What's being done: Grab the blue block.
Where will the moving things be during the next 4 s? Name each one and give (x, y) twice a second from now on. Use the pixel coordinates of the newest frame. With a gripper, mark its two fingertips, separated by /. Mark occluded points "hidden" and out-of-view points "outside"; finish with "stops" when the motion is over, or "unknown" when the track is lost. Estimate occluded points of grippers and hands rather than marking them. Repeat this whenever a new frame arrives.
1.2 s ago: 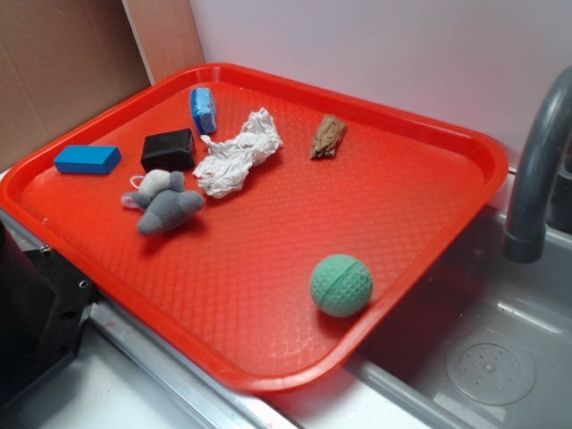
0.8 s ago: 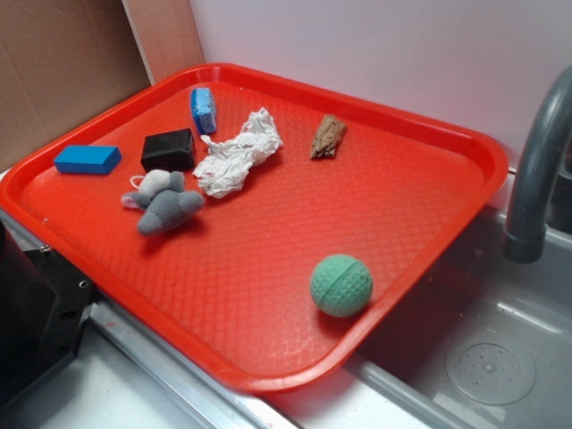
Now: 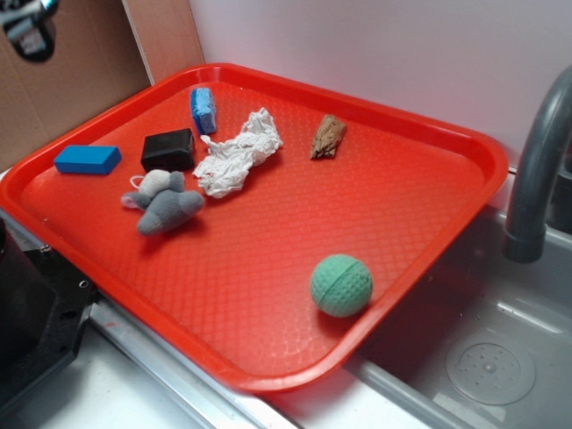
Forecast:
blue rectangular block: (88, 159) (88, 159) (88, 159) (88, 159) (88, 159) (88, 160) (97, 171) (100, 140) (97, 104)
robot's right gripper: (61, 15)/(61, 49) (26, 34)/(36, 68) (35, 42)/(34, 75) (50, 59)/(25, 96) (88, 101)/(63, 139) (93, 143)/(66, 180) (110, 159)/(87, 190) (118, 161)/(96, 190) (94, 66)/(99, 94)

